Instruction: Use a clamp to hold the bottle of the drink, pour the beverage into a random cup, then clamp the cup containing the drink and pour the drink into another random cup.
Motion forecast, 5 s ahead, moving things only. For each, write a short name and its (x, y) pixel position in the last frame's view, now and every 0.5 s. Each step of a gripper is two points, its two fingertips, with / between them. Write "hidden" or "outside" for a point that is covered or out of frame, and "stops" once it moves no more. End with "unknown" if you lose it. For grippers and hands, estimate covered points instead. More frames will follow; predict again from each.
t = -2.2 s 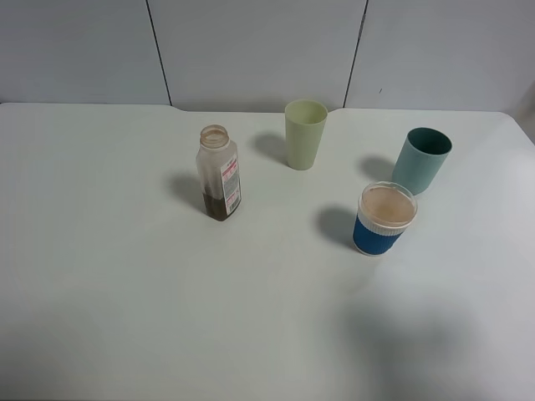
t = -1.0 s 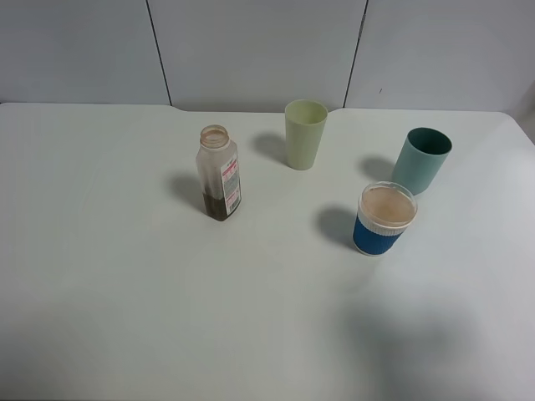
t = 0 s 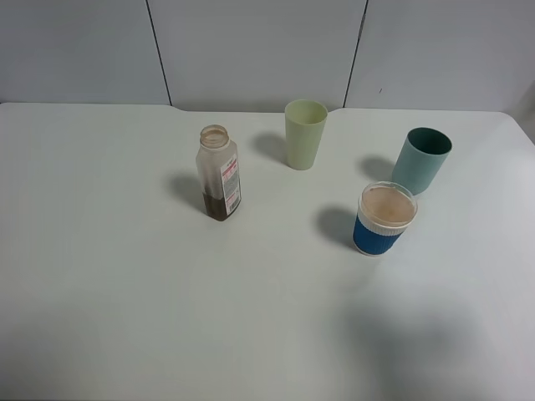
left gripper: outside outside (102, 201)/(90, 192) (129, 209)/(116, 198) (173, 221)/(158, 204) (217, 221)/(191, 193) (229, 220)/(196, 190) (243, 202)/(201, 175) (250, 191)/(204, 167) (251, 187)/(206, 166) (241, 182)/(208, 168)

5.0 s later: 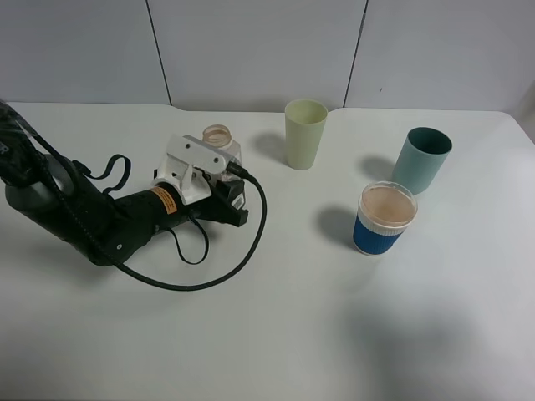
clear plastic drink bottle: (222, 173) (199, 143) (210, 127) (252, 122) (297, 123) (316, 132) (328, 138) (338, 144) (339, 144) (340, 144) (343, 132)
left gripper: (243, 184)/(210, 170) (216, 156)/(184, 145) (223, 144)/(195, 126) (261, 144)/(237, 115) (302, 147)/(283, 110) (318, 154)/(305, 116) (327, 160)/(320, 119) (335, 164)/(333, 122) (336, 164)/(334, 122) (337, 164)/(335, 123) (338, 152)/(342, 113)

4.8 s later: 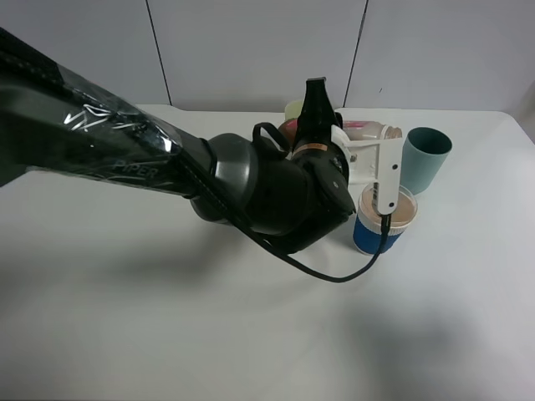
clear plastic drink bottle: (340, 136) (348, 126) (354, 118) (361, 115) (362, 111) (358, 111) (355, 108) (353, 105) (351, 100) (351, 97) (351, 96)
left gripper: (336, 156)/(338, 116) (342, 145)/(349, 107) (346, 136)/(357, 99) (351, 132)/(366, 96) (352, 130)/(368, 93) (348, 129)/(364, 94) (345, 126)/(362, 91) (343, 123)/(361, 88) (341, 119)/(361, 85) (341, 116)/(362, 83) (340, 114)/(362, 82)

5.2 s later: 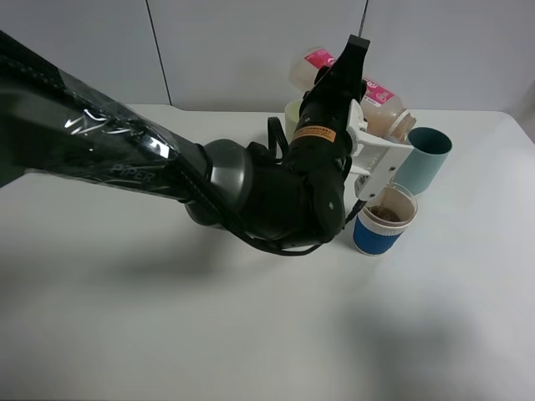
clear plastic drink bottle: (351, 95) (353, 93) (366, 88) (375, 84) (369, 101) (320, 103) (253, 94) (199, 102) (144, 111) (154, 137) (161, 153)
left gripper: (339, 114)/(363, 81) (341, 111)/(366, 81) (352, 105)/(381, 78) (360, 101)/(390, 76) (355, 119)/(374, 84) (316, 125)/(312, 92) (262, 123)/(232, 98) (216, 126)/(184, 109) (169, 129)/(136, 119) (177, 152)/(145, 144) (181, 166)/(150, 159)

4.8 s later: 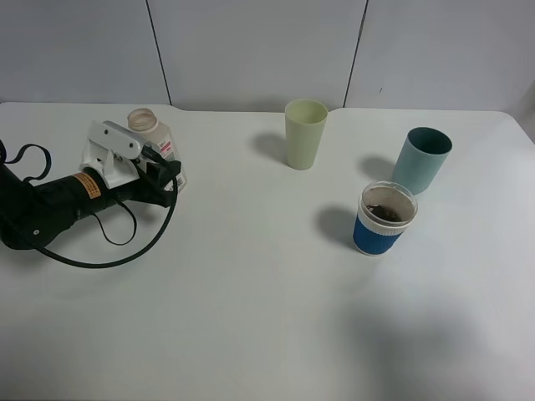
left gripper: (181, 165)/(150, 158) (182, 168)/(151, 160) (182, 168)/(150, 159) (173, 165)/(149, 159) (164, 161)/(147, 158) (103, 126)/(95, 115) (32, 60)/(20, 41) outside outside outside outside

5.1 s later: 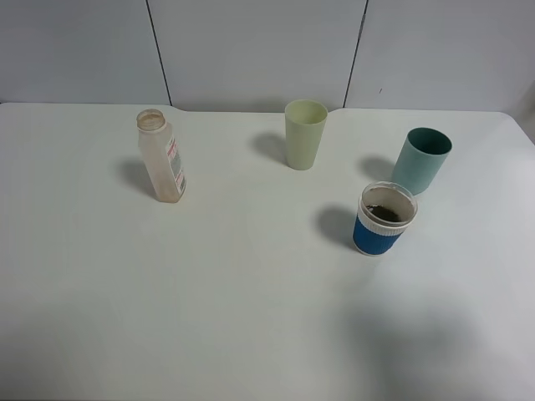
right gripper: outside outside outside outside outside outside outside outside outside (423, 147)/(422, 136) (390, 157)/(389, 146)

